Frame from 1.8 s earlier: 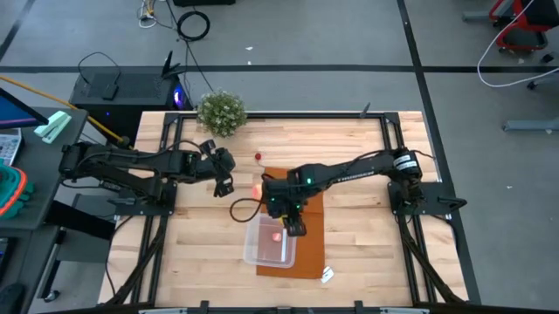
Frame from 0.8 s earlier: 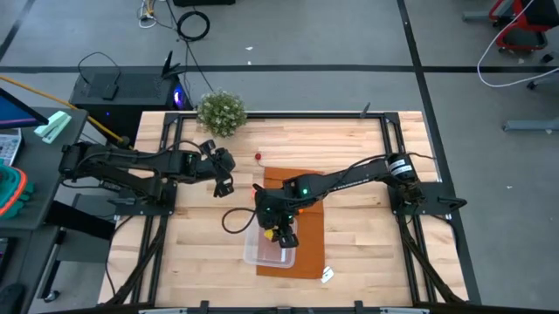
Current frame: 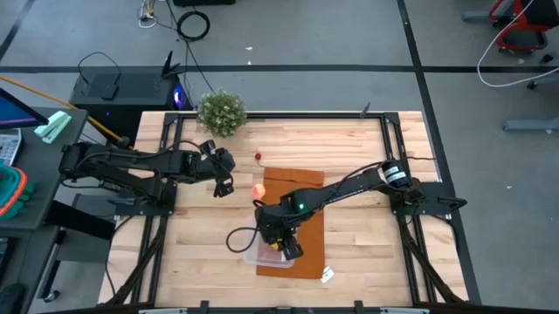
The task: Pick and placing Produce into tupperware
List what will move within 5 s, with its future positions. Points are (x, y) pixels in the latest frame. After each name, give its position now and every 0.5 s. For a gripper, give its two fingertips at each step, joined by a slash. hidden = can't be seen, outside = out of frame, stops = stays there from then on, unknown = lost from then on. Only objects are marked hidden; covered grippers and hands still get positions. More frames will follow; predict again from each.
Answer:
yellow lemon: (277, 244) (276, 248) (277, 251) (277, 252) (278, 254) stops
robot's left gripper: (231, 162)/(233, 168) (231, 162)/(233, 168) (230, 163)/(232, 168) (230, 163)/(232, 168) (230, 163)/(232, 168) (230, 163)/(232, 168) (230, 163)/(232, 168) (230, 163)/(232, 168) (236, 158)/(239, 164) (244, 154)/(245, 159) (252, 153)/(252, 157)
robot's right gripper: (278, 249)/(275, 241) (277, 253)/(274, 244) (277, 255)/(273, 246) (278, 257)/(274, 248) (278, 258)/(273, 247) (275, 251)/(271, 240) (287, 214)/(286, 203) (297, 190)/(298, 180) (302, 173)/(304, 164) (316, 162)/(318, 153) (324, 175)/(328, 166)

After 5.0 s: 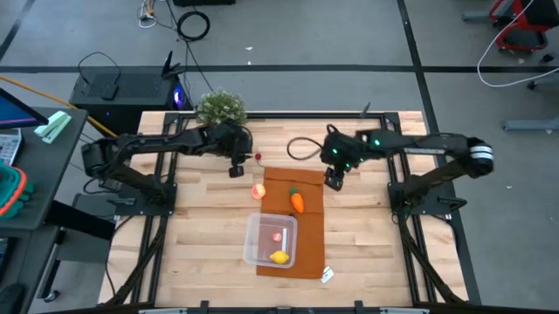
robot's left gripper: (252, 153)/(252, 157) (261, 146)/(260, 150) (256, 155)/(252, 159) (268, 150)/(261, 157) (264, 152)/(257, 159) (261, 153)/(255, 160) (261, 156)/(256, 161) (258, 154)/(255, 158) (266, 153)/(262, 157) (270, 179)/(266, 183) (267, 205)/(263, 210)
robot's right gripper: (324, 175)/(328, 166) (319, 190)/(322, 180) (319, 194)/(321, 184) (319, 194)/(321, 184) (319, 194)/(321, 184) (319, 193)/(321, 183) (319, 193)/(321, 183) (319, 193)/(321, 183) (319, 193)/(321, 183) (327, 194)/(329, 184) (338, 181)/(341, 170)

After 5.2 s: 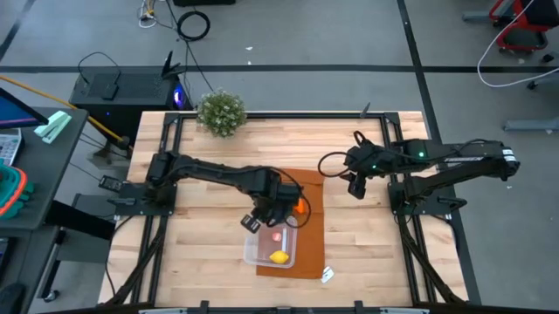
robot's left gripper: (271, 213)/(267, 218) (285, 228)/(280, 233) (281, 230)/(277, 235) (282, 226)/(278, 231) (276, 229)/(273, 234) (274, 234)/(270, 238) (270, 233)/(266, 238) (272, 234)/(268, 238) (272, 234)/(268, 238) (273, 225)/(265, 235) (285, 215)/(276, 226)

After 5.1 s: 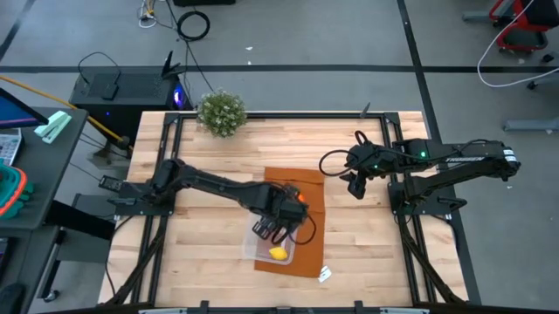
robot's left gripper: (287, 208)/(279, 219) (272, 177)/(268, 189) (260, 178)/(257, 189) (259, 182)/(250, 191) (267, 177)/(256, 187) (267, 182)/(253, 191) (266, 188)/(251, 195) (266, 190)/(252, 197) (267, 192)/(253, 199) (266, 194)/(253, 201) (264, 195)/(254, 200)

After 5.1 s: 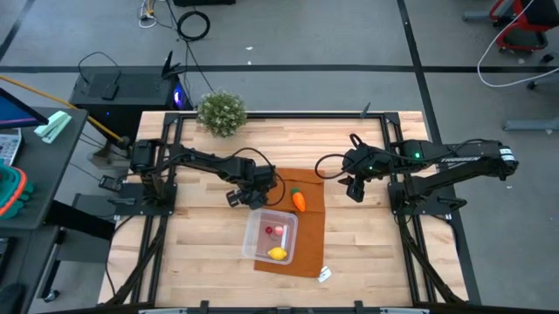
robot's left gripper: (263, 195)/(254, 200) (267, 190)/(259, 194) (279, 176)/(270, 188) (263, 169)/(255, 186) (260, 174)/(254, 190) (258, 174)/(258, 191) (255, 176)/(259, 191) (255, 178)/(260, 193) (253, 181)/(258, 196) stops

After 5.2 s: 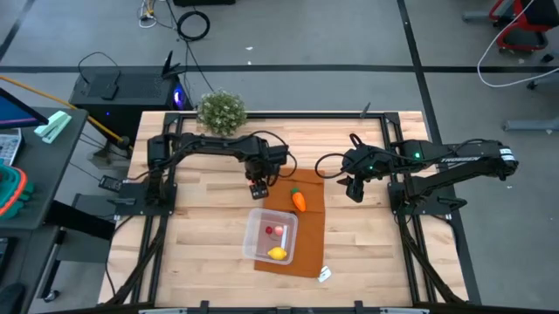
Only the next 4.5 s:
pink-yellow peach: (255, 181) hidden hidden hidden hidden (256, 223) stops
robot's left gripper: (255, 180)/(258, 191) (272, 199)/(272, 210) (265, 218)/(263, 231) (260, 220)/(256, 234) (263, 217)/(259, 234) (276, 197)/(271, 214) (285, 180)/(278, 196) (294, 183)/(283, 196) (302, 190)/(288, 198) (303, 192)/(290, 198)
robot's right gripper: (337, 182)/(340, 172) (338, 182)/(341, 172) (338, 182)/(341, 172) (338, 182)/(341, 172) (338, 182)/(341, 172) (338, 183)/(341, 173) (343, 185)/(347, 176) (348, 190)/(351, 180) (351, 198)/(353, 187) (350, 197)/(352, 187)

